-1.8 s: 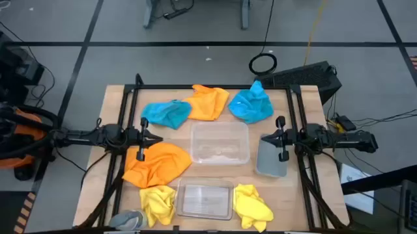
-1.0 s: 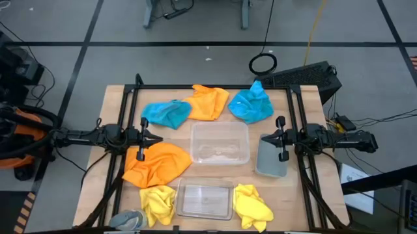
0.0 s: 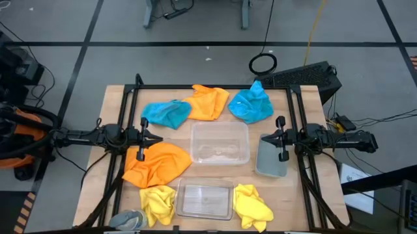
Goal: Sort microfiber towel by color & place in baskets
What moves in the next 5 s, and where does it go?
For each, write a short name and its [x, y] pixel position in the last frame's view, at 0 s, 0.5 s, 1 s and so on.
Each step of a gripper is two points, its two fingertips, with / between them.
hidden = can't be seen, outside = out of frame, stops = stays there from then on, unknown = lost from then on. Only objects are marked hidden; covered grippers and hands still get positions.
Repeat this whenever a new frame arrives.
robot's left gripper: [163, 139]/[163, 141] [163, 139]/[163, 140] [163, 139]/[163, 140] [163, 139]/[163, 141] [163, 139]/[163, 140] [163, 139]/[163, 140] [163, 138]/[163, 140] [163, 137]/[163, 139] [163, 137]/[163, 139] [156, 129]/[156, 129] [158, 116]/[158, 117]
robot's right gripper: [261, 139]/[261, 139] [261, 139]/[261, 139] [261, 139]/[261, 139] [261, 139]/[261, 139] [262, 139]/[262, 139] [263, 137]/[263, 137] [266, 129]/[266, 129] [264, 116]/[264, 116] [259, 115]/[259, 115] [256, 116]/[256, 116] [253, 111]/[253, 111]

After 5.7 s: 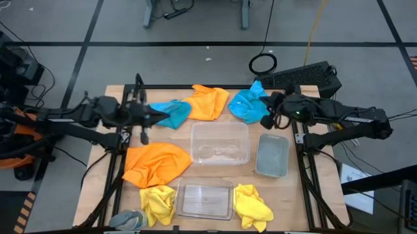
bright blue microfiber towel: [251, 104] [251, 104] [251, 104] [250, 105] [252, 102] [249, 97] [235, 108] [220, 126] [214, 138] [213, 145] [209, 147]
robot's left gripper: [173, 115]/[173, 116] [192, 123]/[192, 124] [198, 132]/[198, 133] [199, 135]/[199, 136] [199, 135]/[199, 136] [200, 136]/[200, 136] [211, 138]/[211, 139] [208, 142]/[209, 151] [208, 134]/[211, 153] [210, 142]/[211, 151] [205, 151]/[205, 153]
robot's right gripper: [258, 98]/[258, 98] [259, 97]/[259, 97] [256, 104]/[258, 101] [249, 111]/[255, 105] [254, 105]/[254, 104] [254, 96]/[254, 96] [245, 113]/[245, 113] [226, 131]/[226, 131] [215, 150]/[215, 150] [213, 154]/[213, 153] [218, 164]/[219, 154]

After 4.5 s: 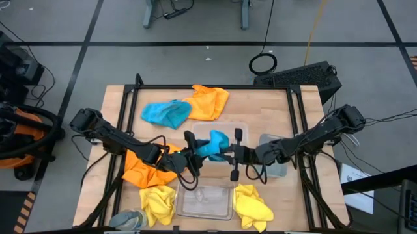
bright blue microfiber towel: [213, 145] [209, 147] [208, 149] [208, 151] [206, 155] [204, 161] [204, 163] [207, 164] [212, 164] [216, 165] [222, 169]
robot's left gripper: [210, 142]/[211, 151] [205, 151]/[205, 153] [202, 148]/[202, 150] [204, 150]/[204, 152] [205, 152]/[205, 154] [206, 160]/[204, 173] [203, 159]/[201, 175] [194, 156]/[194, 172] [193, 142]/[196, 158] [198, 151]/[200, 168] [199, 155]/[199, 172]
robot's right gripper: [213, 154]/[213, 153] [218, 164]/[219, 154] [217, 177]/[220, 160] [207, 170]/[210, 153] [205, 162]/[210, 146] [205, 167]/[207, 154] [206, 160]/[206, 159] [210, 163]/[210, 162] [220, 158]/[221, 157] [221, 159]/[221, 158] [224, 166]/[225, 165]

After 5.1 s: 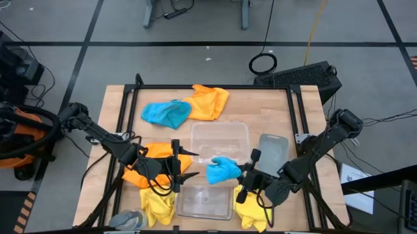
bright blue microfiber towel: [223, 170] [242, 161] [261, 158] [265, 156] [269, 154] [271, 156] stops
robot's left gripper: [199, 155]/[199, 173] [199, 155]/[199, 173] [199, 154]/[200, 172] [199, 155]/[200, 172] [199, 155]/[200, 172] [200, 158]/[200, 175] [198, 164]/[198, 181] [198, 165]/[198, 182] [197, 166]/[196, 183] [196, 167]/[196, 184] [197, 164]/[196, 181]
robot's right gripper: [226, 167]/[226, 166] [246, 160]/[247, 158] [268, 157]/[269, 156] [275, 155]/[276, 154] [278, 154]/[281, 151] [280, 160]/[286, 153] [278, 162]/[281, 158] [278, 153]/[278, 153] [274, 153]/[274, 153] [273, 150]/[273, 150] [271, 149]/[271, 149]

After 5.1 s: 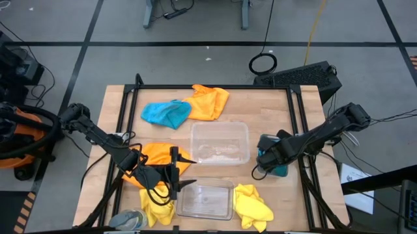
teal blue microfiber towel: [167, 114] [167, 114] [167, 114] [166, 114] [166, 114] [166, 114] [169, 111] [169, 118] [174, 132] [176, 150] [178, 157]
robot's left gripper: [197, 162]/[196, 179] [186, 143]/[188, 159] [168, 113]/[173, 126] [166, 104]/[171, 115] [167, 104]/[173, 114] [169, 113]/[171, 116] [168, 108]/[168, 109] [165, 114]/[165, 114] [172, 132]/[172, 132] [175, 153]/[175, 154] [175, 174]/[174, 175]
robot's right gripper: [270, 150]/[270, 150] [267, 159]/[267, 159] [252, 171]/[252, 171] [251, 173]/[251, 173] [251, 173]/[251, 173] [251, 173]/[251, 173] [247, 171]/[247, 171] [221, 176]/[222, 173] [181, 176]/[184, 164] [175, 163]/[179, 151] [175, 172]/[177, 160]

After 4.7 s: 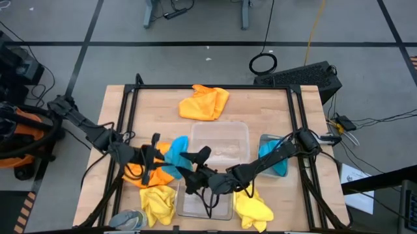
teal blue microfiber towel: [176, 157] [180, 157] [184, 157] [187, 159] [188, 161] [188, 164] [190, 167] [189, 174] [189, 177] stops
robot's left gripper: [175, 164]/[175, 165] [174, 176]/[174, 177] [171, 176]/[165, 189] [169, 185]/[161, 201] [187, 174]/[186, 188] [191, 160]/[190, 173] [190, 167]/[190, 169] [187, 177]/[187, 177] [187, 177]/[186, 179] [190, 171]/[190, 172] [190, 175]/[190, 177]
robot's right gripper: [176, 164]/[180, 152] [176, 170]/[177, 162] [183, 164]/[183, 163] [193, 162]/[193, 160] [193, 164]/[193, 162] [193, 168]/[193, 166] [194, 170]/[195, 167] [200, 182]/[202, 170] [201, 190]/[202, 181] [191, 197]/[191, 197] [195, 188]/[195, 183]

